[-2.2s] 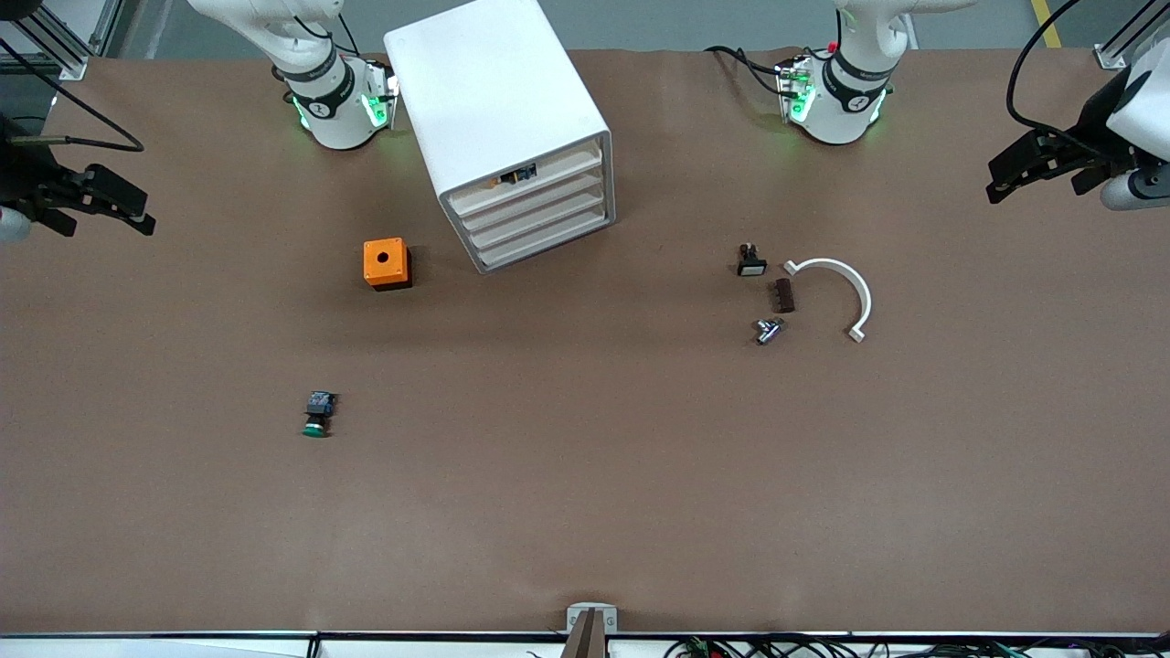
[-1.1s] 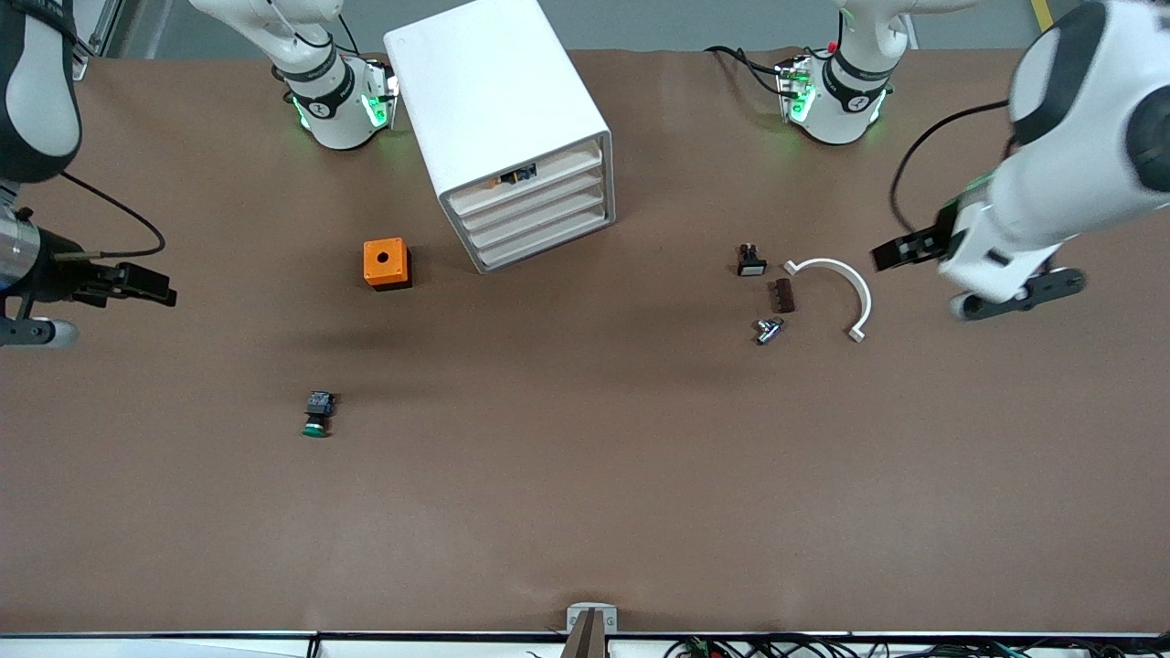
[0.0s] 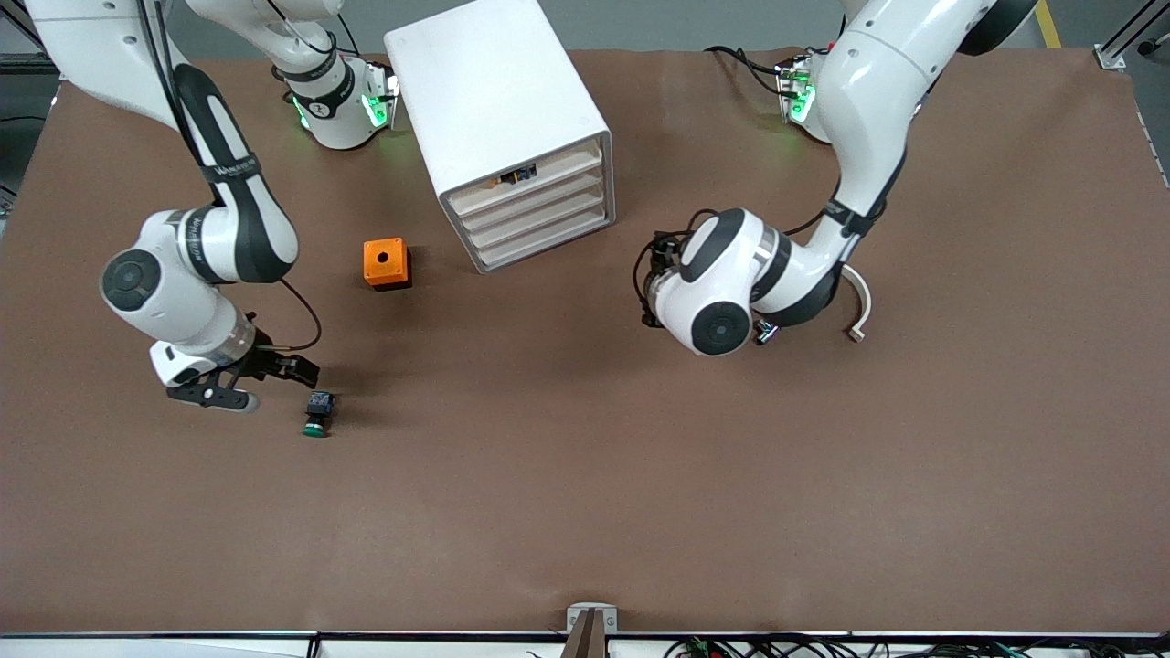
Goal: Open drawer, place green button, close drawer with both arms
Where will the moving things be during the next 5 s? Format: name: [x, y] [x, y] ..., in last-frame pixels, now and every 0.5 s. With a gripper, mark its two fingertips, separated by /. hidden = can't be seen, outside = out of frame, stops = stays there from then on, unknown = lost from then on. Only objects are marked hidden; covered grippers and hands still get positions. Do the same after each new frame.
green push button: [318, 415] [318, 415] [318, 415] [318, 415] [314, 398] [381, 346] [467, 303] [541, 273] [559, 282] [567, 291] [569, 289]
white drawer: [517, 179] [517, 179] [517, 179] [517, 179] [531, 208] [547, 245] [552, 256] stops
robot's left gripper: [641, 294]/[647, 245] [604, 260]/[599, 228] [577, 234]/[571, 208] [561, 217]/[558, 206] [570, 245]/[569, 239] [593, 302]/[591, 297] [601, 343]/[594, 309] [687, 390]/[676, 339] [736, 411]/[740, 356] [719, 397]/[754, 356] [612, 358]/[655, 333]
robot's right gripper: [266, 376]/[313, 383] [297, 386]/[341, 395] [298, 397]/[342, 407] [310, 404]/[337, 411] [309, 394]/[328, 401] [381, 325]/[398, 339] [482, 275]/[495, 293] [547, 259]/[557, 277] [568, 267]/[581, 290] [528, 266]/[563, 303] [307, 303]/[365, 323]

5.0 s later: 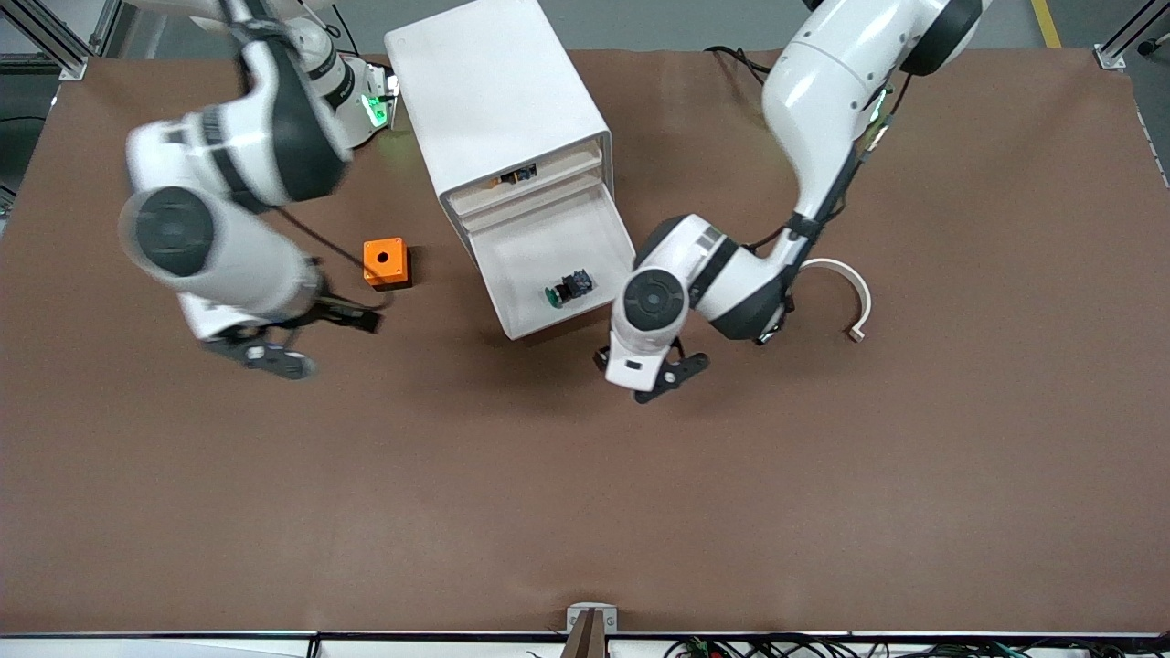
green push button: [569, 289] [561, 272] [554, 254] hidden [534, 212] stops
white drawer: [552, 256] [545, 239] [530, 206] [519, 183] stops
robot's left gripper: [614, 359]/[657, 333] [564, 320]/[608, 301] [535, 272]/[578, 255] [519, 241]/[560, 222] [570, 298]/[611, 272] [742, 365]/[796, 337] [891, 341]/[958, 313] [1007, 283]/[1086, 264] [983, 210]/[1063, 198] [971, 188]/[1049, 180] [978, 190]/[1056, 182]
robot's right gripper: [313, 303]/[370, 323] [128, 291]/[195, 290] [83, 292]/[152, 289] [80, 293]/[149, 290] [54, 277]/[124, 277] [9, 246]/[82, 247] [26, 251]/[100, 243] [57, 244]/[132, 233] [67, 239]/[141, 229] stops

